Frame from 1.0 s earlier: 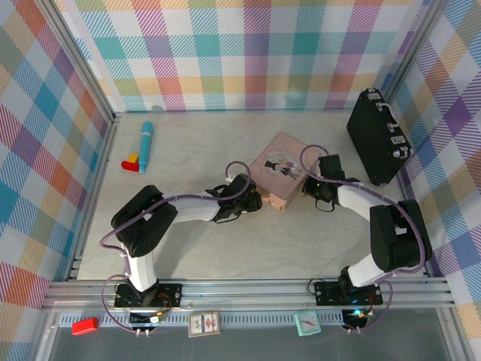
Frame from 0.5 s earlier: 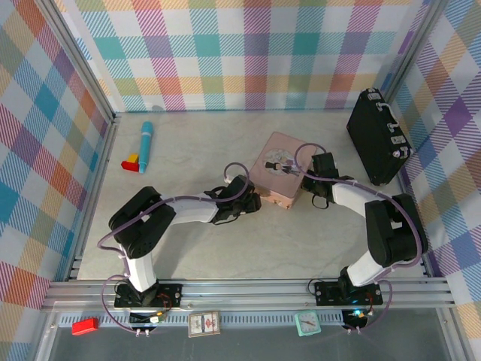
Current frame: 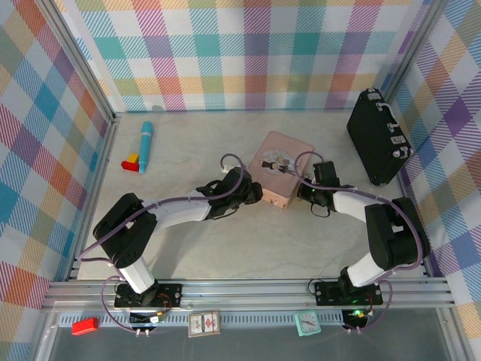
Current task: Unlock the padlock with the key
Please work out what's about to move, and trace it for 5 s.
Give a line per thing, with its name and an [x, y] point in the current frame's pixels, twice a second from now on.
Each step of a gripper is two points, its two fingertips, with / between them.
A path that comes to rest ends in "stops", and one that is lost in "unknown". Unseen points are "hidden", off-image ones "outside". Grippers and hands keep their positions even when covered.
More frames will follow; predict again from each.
robot's right gripper: [301, 191]/[303, 192] [299, 193]/[303, 194] [300, 195]/[305, 197] [300, 199]/[306, 201] [300, 197]/[306, 198] [298, 194]/[304, 196] [297, 193]/[302, 195] [302, 192]/[303, 193] [305, 185]/[306, 186] [305, 179]/[306, 179] [309, 175]/[310, 176]

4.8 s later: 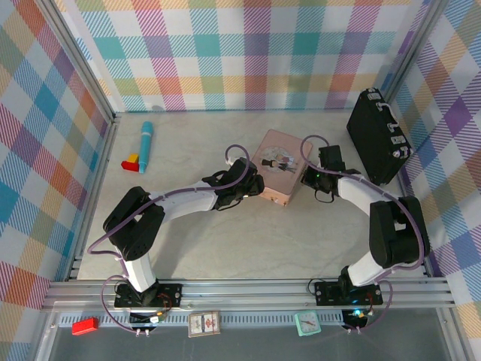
pink case with picture lid: [280, 168] [280, 168] [280, 166] [286, 154] [289, 146] stops
robot's left gripper: [244, 184]/[258, 182] [244, 184]/[258, 182] [246, 182]/[259, 180] [247, 162]/[261, 161] [239, 158]/[253, 158] [199, 191]/[216, 192] [169, 196]/[195, 196] [146, 187]/[175, 183] [153, 181]/[180, 181] [150, 178]/[176, 177] [151, 179]/[176, 177]
robot's right gripper: [307, 178]/[308, 178] [310, 171]/[311, 171] [313, 188]/[314, 188] [301, 224]/[302, 224] [290, 236]/[291, 236] [283, 240]/[287, 242] [291, 218]/[306, 221] [317, 183]/[345, 184] [317, 179]/[344, 178] [317, 173]/[343, 173] [318, 173]/[342, 172]

